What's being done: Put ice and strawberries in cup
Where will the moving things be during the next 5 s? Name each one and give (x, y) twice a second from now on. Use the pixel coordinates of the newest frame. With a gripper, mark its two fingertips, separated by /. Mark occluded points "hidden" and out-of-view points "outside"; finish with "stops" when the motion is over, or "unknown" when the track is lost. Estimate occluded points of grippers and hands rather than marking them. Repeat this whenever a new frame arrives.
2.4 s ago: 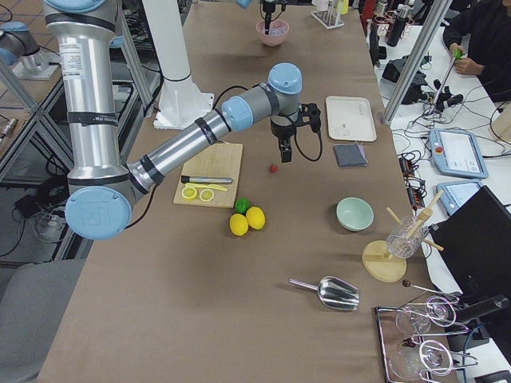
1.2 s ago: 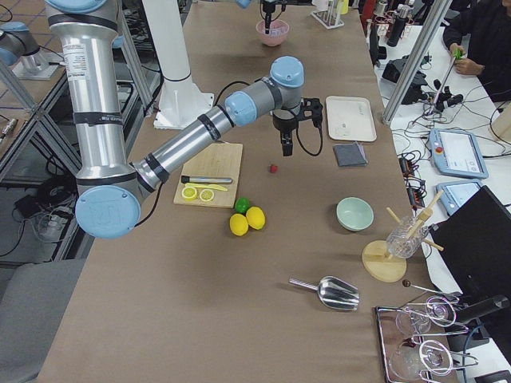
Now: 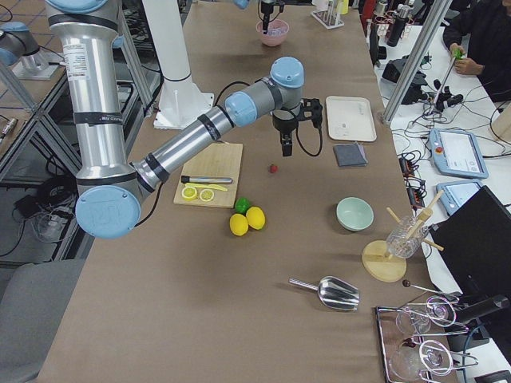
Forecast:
clear ice cube: (265, 32) (270, 30) (276, 28) (281, 26) (286, 40) (290, 55) hidden hidden hidden hidden hidden
robot's left gripper: (264, 32)/(263, 36) (264, 34)/(263, 36) (265, 35)/(264, 36) (280, 25)/(280, 27) (299, 22)/(298, 24) (297, 49)/(296, 51) (285, 82)/(285, 85) (279, 97)/(279, 100) (278, 93)/(277, 101) (292, 63)/(289, 73) (305, 16)/(301, 25)
robot's right gripper: (283, 133)/(286, 156) (283, 133)/(285, 155) (282, 134)/(284, 156) (281, 135)/(282, 157) (280, 136)/(281, 158) (280, 136)/(282, 158) (279, 136)/(282, 158) (279, 137)/(281, 158) (279, 137)/(281, 158) (281, 142)/(283, 163) (292, 163)/(297, 185)

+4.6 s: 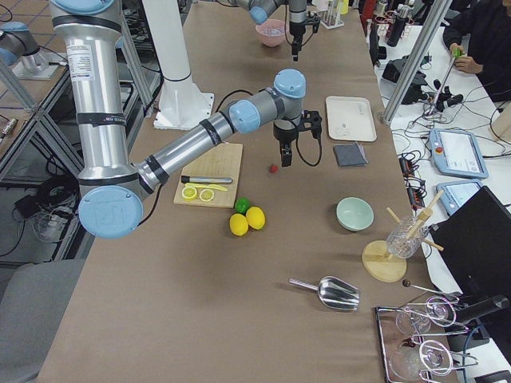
robot's left gripper: (297, 53)/(293, 62) (305, 4)/(301, 14) outside outside outside outside stops
robot's right gripper: (282, 145)/(285, 166) (295, 170)/(300, 192) (299, 196)/(308, 219) (291, 209)/(299, 235) (283, 204)/(290, 230) (277, 176)/(281, 197) (270, 156)/(273, 174) (266, 156)/(269, 170) (267, 157)/(272, 170) (271, 160)/(276, 171) (273, 162)/(277, 172)

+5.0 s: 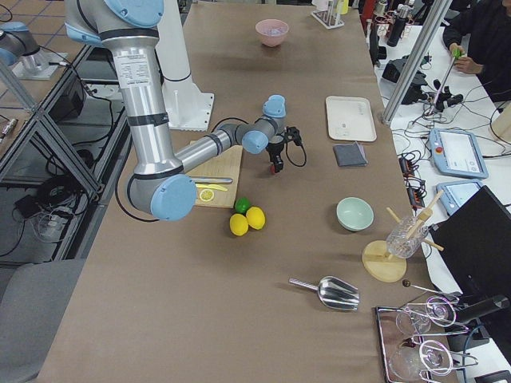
red strawberry: (273, 168) (275, 154) (278, 135) (279, 114) (276, 93) (277, 93) (277, 99) (277, 103) stops
robot's right gripper: (273, 162)/(277, 172) (274, 167)/(276, 173) (278, 149)/(280, 154) (278, 107)/(279, 112) (277, 89)/(277, 94) (278, 90)/(278, 95) (279, 85)/(279, 97) (294, 97)/(295, 112) (306, 145)/(313, 164) (282, 218)/(292, 243) (269, 249)/(279, 277)

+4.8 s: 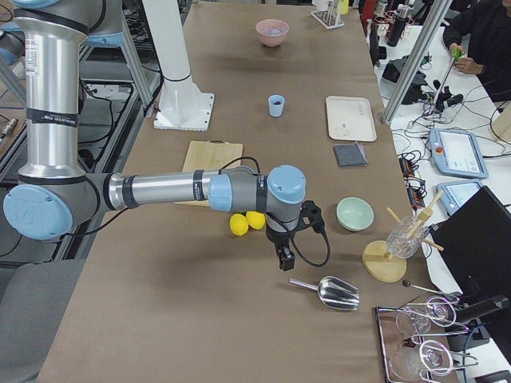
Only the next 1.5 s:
robot's right gripper: (273, 240)/(283, 266) (269, 252)/(278, 280) (271, 247)/(281, 275) (271, 246)/(281, 273)

